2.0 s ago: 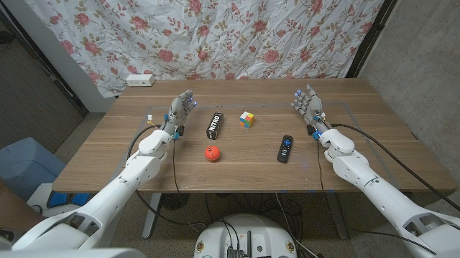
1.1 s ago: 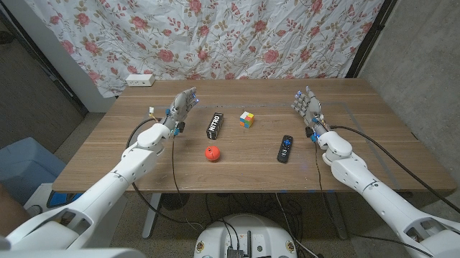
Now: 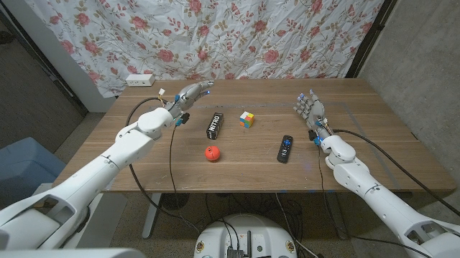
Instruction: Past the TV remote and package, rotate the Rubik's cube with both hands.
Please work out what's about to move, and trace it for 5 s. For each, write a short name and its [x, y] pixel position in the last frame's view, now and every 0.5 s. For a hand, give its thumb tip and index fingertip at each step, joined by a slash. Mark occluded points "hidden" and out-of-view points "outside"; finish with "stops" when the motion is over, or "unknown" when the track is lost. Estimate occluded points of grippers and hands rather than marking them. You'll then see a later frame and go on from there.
left robot hand: [213, 82]/[210, 90] [222, 87]/[221, 85] [228, 91]/[228, 84] [229, 95]/[230, 85] [231, 100]/[234, 89] [234, 103]/[239, 92] [237, 107]/[244, 94] [241, 113]/[249, 98] [244, 117]/[252, 102] [244, 120]/[253, 105] [244, 121]/[252, 107]

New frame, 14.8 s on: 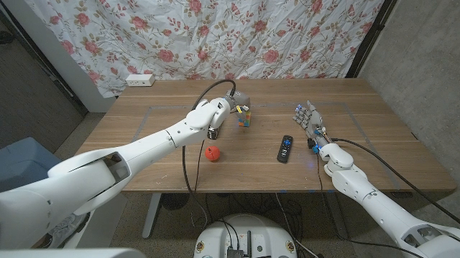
Rubik's cube: [244, 118] [244, 116] [243, 113] [242, 110] [243, 107] [245, 105] [247, 103] [249, 101] [250, 99] stops
left robot hand: [243, 120]/[247, 110] [241, 118]/[247, 108] [241, 115]/[245, 105] [241, 112]/[244, 102] [242, 109]/[244, 100] [243, 106]/[245, 97] [245, 104]/[246, 95] [246, 102]/[246, 93] [247, 100]/[246, 91] [249, 99]/[247, 91] [252, 99]/[250, 91]
right robot hand: [308, 101]/[299, 105] [309, 101]/[300, 105] [308, 99]/[299, 103] [307, 97]/[298, 100] [303, 94]/[295, 97] [297, 90]/[290, 94] [291, 86]/[285, 90] [286, 85]/[282, 87] [280, 86]/[279, 84] [274, 87]/[277, 82] [270, 87]/[275, 80]

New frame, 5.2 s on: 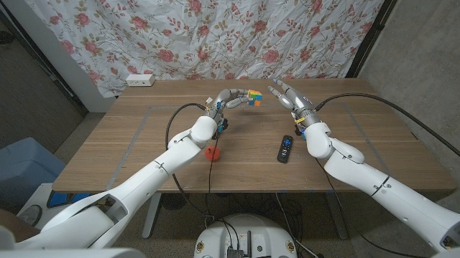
right robot hand: [269, 87]/[274, 80] [265, 89]/[272, 80] [260, 92]/[266, 82] [256, 96]/[262, 84] [255, 98]/[259, 87] [254, 98]/[259, 89] [254, 99]/[260, 91] [253, 100]/[260, 94] stops

